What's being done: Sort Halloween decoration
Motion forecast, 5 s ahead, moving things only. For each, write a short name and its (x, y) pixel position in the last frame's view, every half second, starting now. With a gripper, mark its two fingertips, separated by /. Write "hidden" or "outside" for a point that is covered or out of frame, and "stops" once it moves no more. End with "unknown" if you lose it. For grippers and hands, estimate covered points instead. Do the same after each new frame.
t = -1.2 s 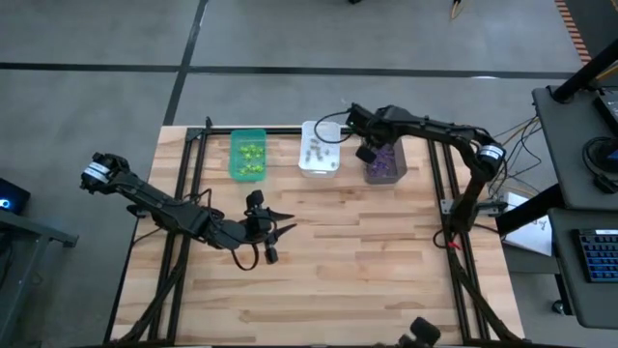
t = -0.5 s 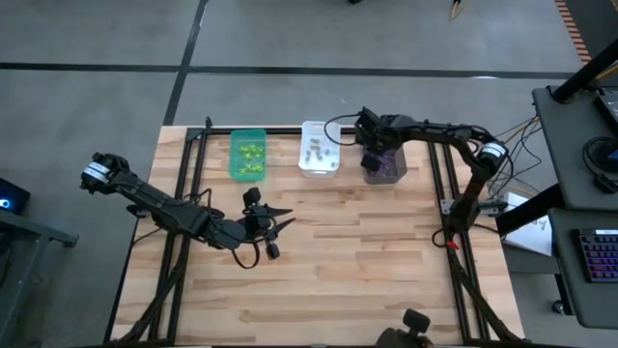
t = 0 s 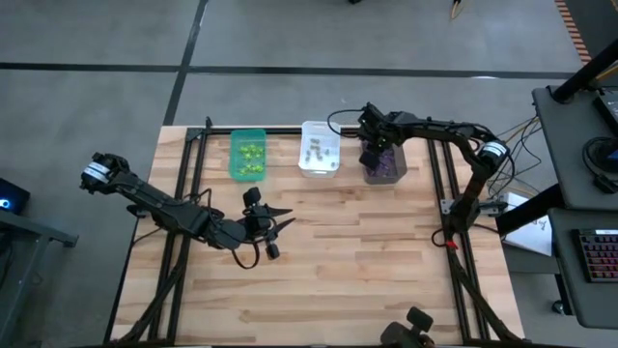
robot's left gripper: (293, 211)/(295, 217) (282, 207)/(283, 213) (262, 206)/(263, 212) (244, 197)/(245, 203) (238, 196)/(239, 201) (236, 196)/(236, 201) (233, 191)/(234, 196) (237, 194)/(238, 199) (241, 197)/(242, 202) (244, 200)/(245, 205) (246, 202)/(247, 207)
robot's right gripper: (372, 148)/(373, 146) (362, 148)/(363, 145) (366, 175)/(366, 171) (373, 185)/(373, 182) (376, 188)/(376, 184) (381, 191)/(381, 188) (385, 192)/(385, 189) (384, 192)/(384, 190) (384, 192)/(384, 190) (384, 196)/(384, 194) (389, 208)/(389, 206)

